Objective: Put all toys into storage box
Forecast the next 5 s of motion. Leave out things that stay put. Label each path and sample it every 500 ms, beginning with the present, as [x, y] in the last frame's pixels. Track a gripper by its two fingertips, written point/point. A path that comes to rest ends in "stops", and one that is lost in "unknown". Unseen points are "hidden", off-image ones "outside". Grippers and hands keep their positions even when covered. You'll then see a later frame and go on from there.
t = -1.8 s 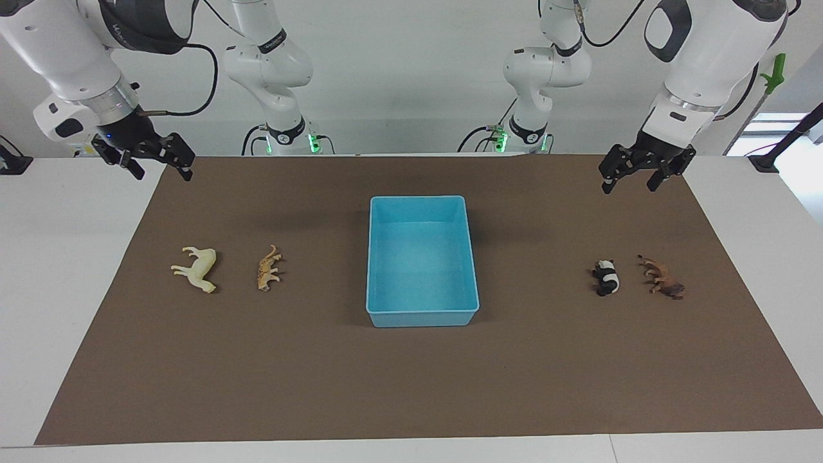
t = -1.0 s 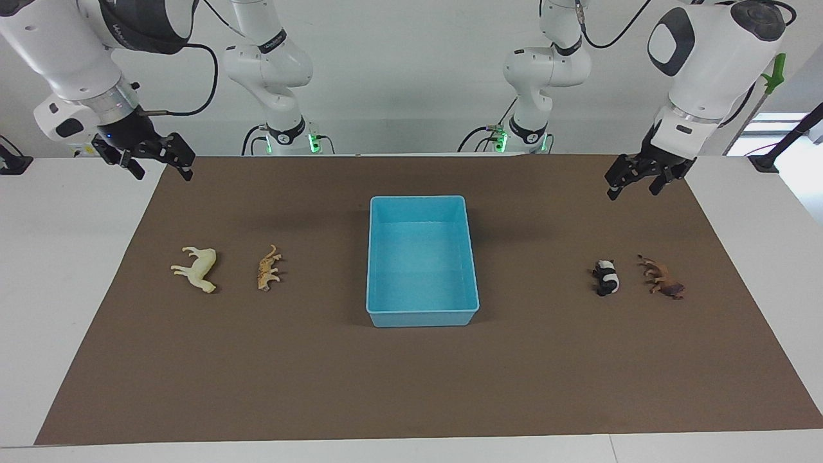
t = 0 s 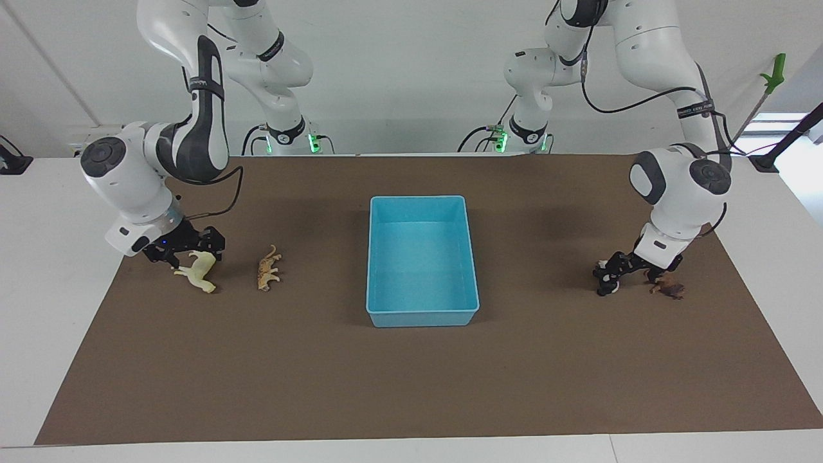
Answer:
cream toy llama: [198, 268] [198, 268] [197, 269] [195, 271] [191, 272] [180, 273] [179, 274] [178, 276] [191, 286] [212, 289] [232, 291]
black and white toy panda: [606, 278] [606, 278] [606, 278] [606, 278] [608, 278] [608, 278] [588, 273] [506, 220] [437, 209] [438, 226] [438, 239]
robot's left gripper: [615, 281]/[650, 278] [604, 283]/[638, 281] [602, 285]/[634, 283] [598, 279]/[632, 277] [589, 277]/[622, 276] [587, 279]/[619, 278] [582, 281]/[598, 276] [506, 225]/[516, 216] [435, 219]/[445, 211] [436, 223]/[445, 215] [432, 227]/[452, 210]
robot's right gripper: [178, 265]/[218, 258] [180, 253]/[216, 254] [184, 258]/[218, 262] [183, 262]/[211, 266] [192, 264]/[207, 266] [176, 263]/[192, 265] [177, 265]/[193, 266] [176, 266]/[192, 268] [189, 276]/[205, 278] [217, 280]/[233, 284] [233, 280]/[249, 284]

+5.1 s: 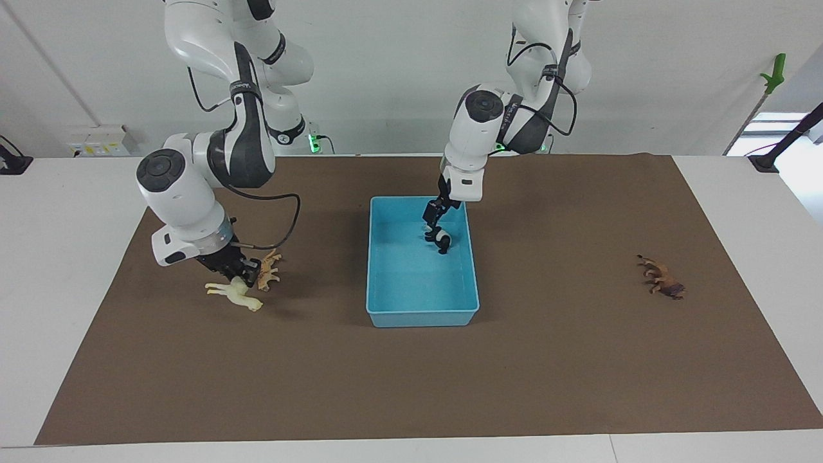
cream toy llama: [235, 291] [318, 278] [403, 270] [413, 275] [407, 282] [401, 286] stops
brown toy lion: [662, 279] [662, 279] [662, 279] [662, 279] [662, 279] [662, 279] [651, 274] [622, 260] [547, 238] [450, 219] [428, 214]
robot's left gripper: [431, 226]/[453, 208] [529, 230]/[550, 209] [659, 245]/[680, 228] [668, 278]/[689, 261] [668, 287]/[688, 270] [658, 289]/[678, 273] [661, 288]/[675, 278] [663, 282]/[675, 271] [540, 256]/[549, 239] [436, 236]/[445, 221] [424, 229]/[433, 215]
robot's right gripper: [235, 280]/[250, 284] [287, 276]/[302, 281] [403, 261]/[419, 266] [414, 268]/[429, 272] [403, 272]/[417, 278] [394, 269]/[423, 279] [363, 260]/[401, 271] [224, 260]/[269, 262] [222, 272]/[261, 271] [232, 262]/[268, 262] [239, 266]/[274, 266]

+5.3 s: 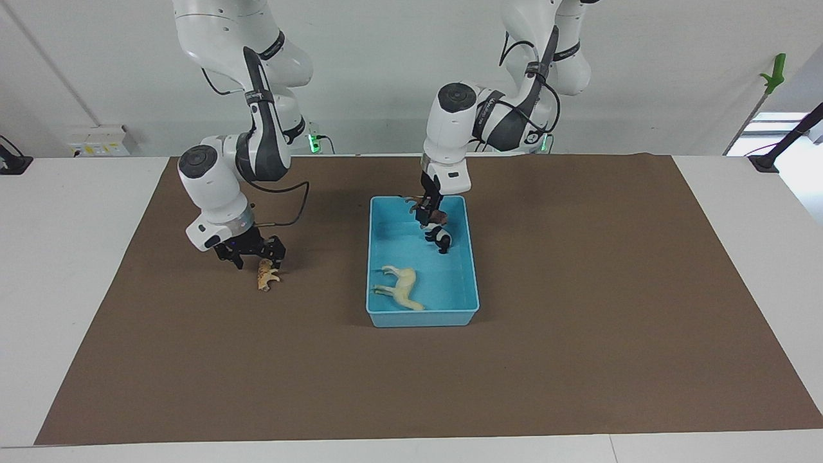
orange toy tiger: [267, 269] [265, 271] [261, 275] [282, 267] [379, 248] [429, 252] [440, 269] [438, 283] [435, 291] stops
brown toy lion: [428, 211] [408, 229] stops
robot's left gripper: [424, 224]/[433, 210] [424, 225]/[438, 202] [465, 227]/[480, 201] [618, 206]/[641, 186] [635, 193]/[673, 180] [626, 192]/[662, 182] [623, 183]/[661, 176] [626, 187]/[665, 181] [626, 184]/[666, 180] [617, 184]/[658, 180] [615, 184]/[656, 181]
robot's right gripper: [242, 267]/[277, 267] [247, 272]/[278, 271] [255, 276]/[267, 276] [272, 263]/[285, 265] [379, 241]/[392, 243] [421, 253]/[434, 255] [433, 269]/[446, 270] [434, 280]/[447, 281] [421, 279]/[455, 281] [406, 276]/[445, 279] [340, 249]/[383, 253]

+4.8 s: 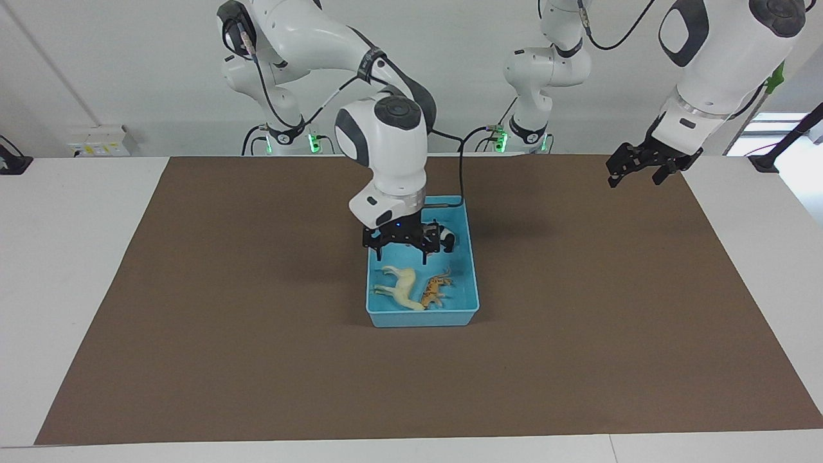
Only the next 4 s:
robot's right gripper: [382, 260]/[423, 263] [288, 237]/[332, 240] [208, 181]/[255, 183] [164, 165]/[209, 168] [157, 176]/[202, 179] [158, 176]/[203, 178] [153, 177]/[198, 179] stops

